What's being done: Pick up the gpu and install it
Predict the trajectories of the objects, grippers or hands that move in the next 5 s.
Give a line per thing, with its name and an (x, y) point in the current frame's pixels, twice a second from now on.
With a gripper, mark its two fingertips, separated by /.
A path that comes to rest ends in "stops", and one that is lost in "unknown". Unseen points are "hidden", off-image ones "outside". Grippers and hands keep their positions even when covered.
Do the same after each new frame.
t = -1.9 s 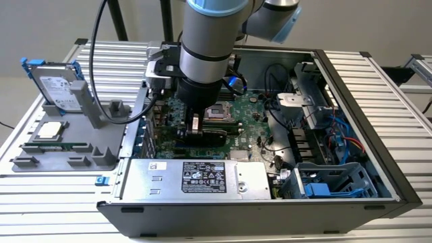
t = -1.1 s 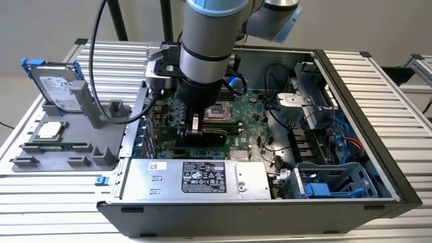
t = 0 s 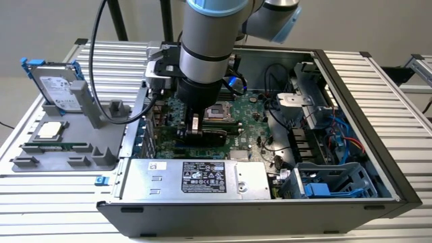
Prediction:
graphics card: (192, 137) (192, 136) (191, 135) (191, 134) (192, 133) (194, 131) (197, 132) (200, 132) (197, 129) (194, 128) (193, 130)
gripper: (189, 138)/(189, 138) (189, 138)/(189, 138) (189, 138)/(189, 138) (189, 138)/(189, 138) (188, 133)/(188, 133) (190, 132)/(190, 132) (195, 133)/(195, 133) (196, 133)/(196, 133) (196, 128)/(196, 128) (191, 128)/(191, 128) (191, 131)/(191, 131)

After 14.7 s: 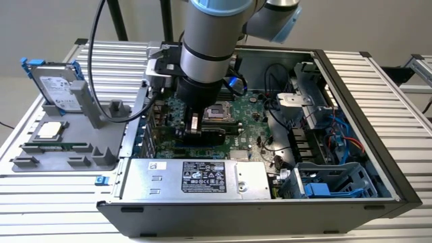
gripper: (188, 137)/(188, 137) (187, 137)/(187, 137) (187, 138)/(187, 138) (187, 140)/(187, 140) (187, 140)/(187, 140) (187, 140)/(187, 140) (187, 140)/(187, 140) (188, 120)/(186, 151) (188, 113)/(186, 145) (186, 125)/(186, 125) (187, 121)/(187, 121)

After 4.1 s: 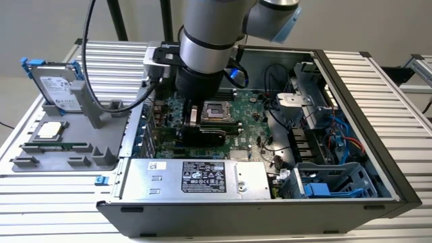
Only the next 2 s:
gripper: (188, 112)/(186, 144) (186, 124)/(186, 124) (187, 121)/(187, 121) stops

